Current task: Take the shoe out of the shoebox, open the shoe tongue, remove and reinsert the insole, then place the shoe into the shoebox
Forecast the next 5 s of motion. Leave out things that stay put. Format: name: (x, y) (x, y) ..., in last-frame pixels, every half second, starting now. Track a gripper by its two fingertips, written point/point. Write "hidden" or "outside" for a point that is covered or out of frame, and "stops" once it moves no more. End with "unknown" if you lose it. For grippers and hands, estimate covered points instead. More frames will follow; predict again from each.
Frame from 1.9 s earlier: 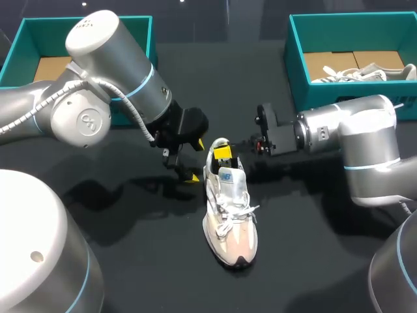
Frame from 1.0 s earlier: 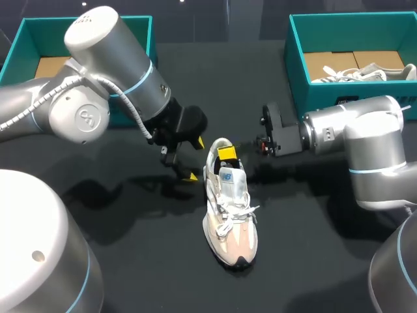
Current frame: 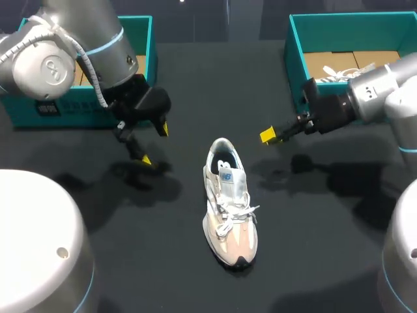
robot's left gripper: (162, 138)/(147, 164) (145, 123)/(125, 146) (120, 101)/(95, 122) (118, 98)/(91, 118) (98, 86)/(68, 105) stops
robot's right gripper: (261, 140)/(265, 142) (273, 129)/(281, 132) (257, 134)/(257, 134) (250, 136)/(250, 136) (221, 150)/(221, 150) (221, 151)/(221, 151) (215, 153)/(215, 153) (225, 161)/(226, 161) (236, 167)/(236, 167) (234, 177)/(235, 177) (240, 175)/(240, 175)

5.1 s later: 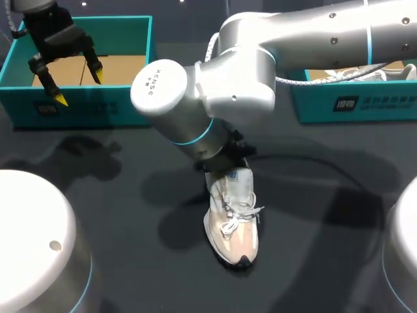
robot's right gripper: (241, 177)/(241, 177) (224, 178)/(224, 178) (222, 170)/(222, 170) (223, 182)/(224, 182) (221, 172)/(228, 171) (214, 179)/(235, 175) (207, 182)/(243, 176) (210, 183)/(245, 178) (215, 192)/(248, 189) (223, 204)/(246, 202) (232, 203)/(246, 202)

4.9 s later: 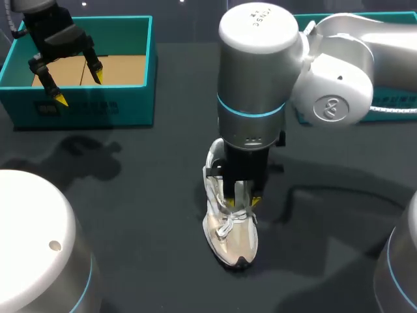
robot's right gripper: (232, 205)/(248, 205) (225, 187)/(237, 185) (219, 182)/(229, 180) (220, 183)/(230, 181) (209, 168)/(228, 157) (208, 170)/(226, 145) (218, 162)/(219, 131) (216, 155)/(215, 128) (222, 161)/(219, 135) (222, 166)/(220, 141) (221, 161)/(221, 153)

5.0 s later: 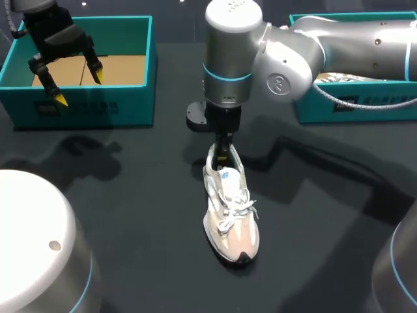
white and pink sneaker: (230, 203) (235, 190) (244, 166) (287, 121) (329, 77) (350, 57) (375, 35) (389, 14) (376, 9) (368, 8) (366, 11)
robot's right gripper: (221, 161)/(221, 153) (226, 145)/(226, 140) (239, 112)/(238, 106) (252, 93)/(252, 87) (313, 30)/(313, 25) (339, 14)/(338, 9) outside outside outside outside outside

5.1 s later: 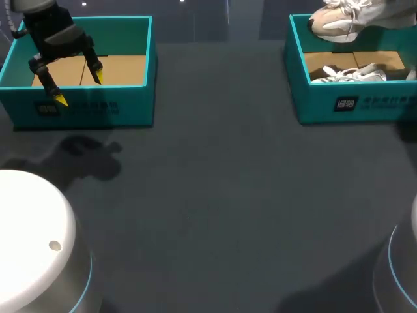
white and pink sneaker: (366, 12) (362, 15) (362, 22) (356, 33) (353, 40) (351, 49) stops
robot's left gripper: (97, 86)/(67, 105) (97, 86)/(67, 105) (97, 86)/(67, 105) (97, 86)/(67, 105) (97, 86)/(67, 105) (97, 86)/(67, 105) (97, 86)/(67, 105) (97, 86)/(67, 105) (97, 86)/(67, 105) (97, 86)/(67, 105) (93, 66)/(71, 89)
robot's right gripper: outside (415, 12)/outside (414, 19)/outside (405, 28)/(411, 27) (399, 35)/(405, 34) (393, 44)/(399, 43) (391, 51)/(397, 50) (390, 51)/(398, 50) (385, 48)/(404, 45) (382, 34)/(412, 31) (382, 30)/(414, 26)

